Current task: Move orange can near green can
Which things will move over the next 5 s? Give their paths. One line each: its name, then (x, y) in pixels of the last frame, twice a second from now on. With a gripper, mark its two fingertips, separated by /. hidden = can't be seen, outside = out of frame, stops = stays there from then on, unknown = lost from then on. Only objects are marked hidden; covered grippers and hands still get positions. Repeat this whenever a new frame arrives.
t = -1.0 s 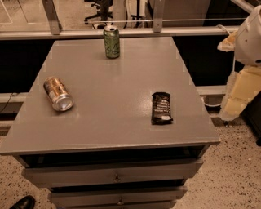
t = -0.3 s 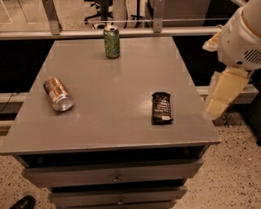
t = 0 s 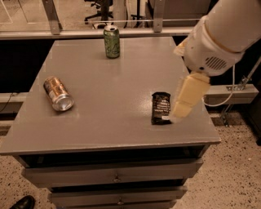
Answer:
orange can: (58, 94) (58, 94) (58, 94) (58, 94) (58, 94) (58, 94) (58, 92) (62, 87) (72, 78) (75, 77) (86, 74)
robot gripper: (174, 120)/(175, 51) (140, 121)/(146, 54) (126, 120)/(135, 54) (78, 123)/(94, 65) (49, 120)/(70, 73) (42, 118)/(64, 75) (46, 111)/(63, 81) (57, 102)/(67, 83) (71, 93)/(79, 74) (75, 92)/(82, 73) (86, 88)/(93, 70)

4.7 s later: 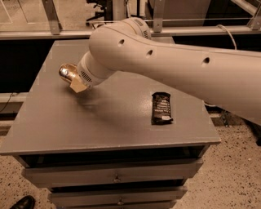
orange can: (76, 77) (91, 72) (105, 68) (117, 62) (124, 55) (128, 50) (122, 58) stops
robot gripper: (76, 91)/(83, 73) (90, 86)/(97, 68) (105, 81)/(111, 63) (117, 75)/(123, 58) (124, 69)/(130, 51) (129, 64)/(134, 46) (122, 70)/(128, 53) (116, 74)/(129, 47) (114, 76)/(129, 45) stops

